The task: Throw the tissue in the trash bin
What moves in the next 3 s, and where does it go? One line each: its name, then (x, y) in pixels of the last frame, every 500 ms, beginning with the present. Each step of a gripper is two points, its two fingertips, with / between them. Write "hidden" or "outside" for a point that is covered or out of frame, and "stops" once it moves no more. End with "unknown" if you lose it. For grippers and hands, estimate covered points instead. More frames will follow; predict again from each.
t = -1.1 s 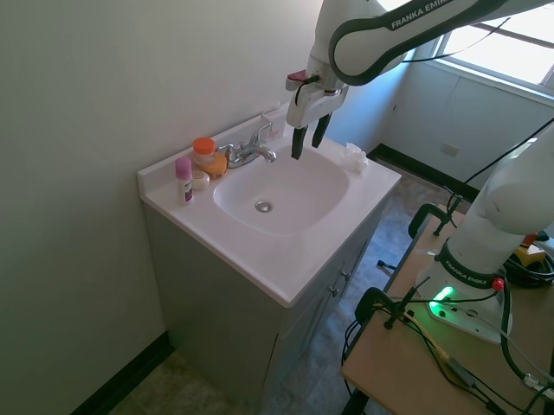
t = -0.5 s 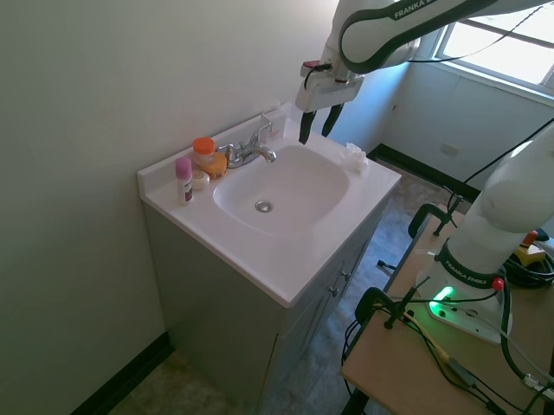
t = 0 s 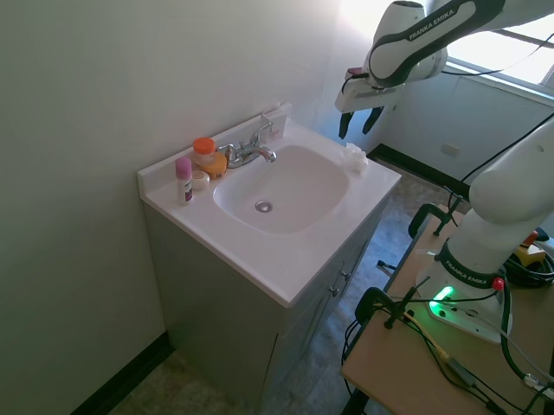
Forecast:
crumpled white tissue: (354, 158) (354, 158) (354, 158) (351, 156) (350, 146) (368, 114) (364, 133)
gripper: (366, 132)/(345, 136) (372, 155)/(352, 160) (368, 157)/(347, 161) (362, 156)/(349, 158) (356, 147)/(352, 148) (375, 110)/(375, 110) (367, 133)/(367, 133)

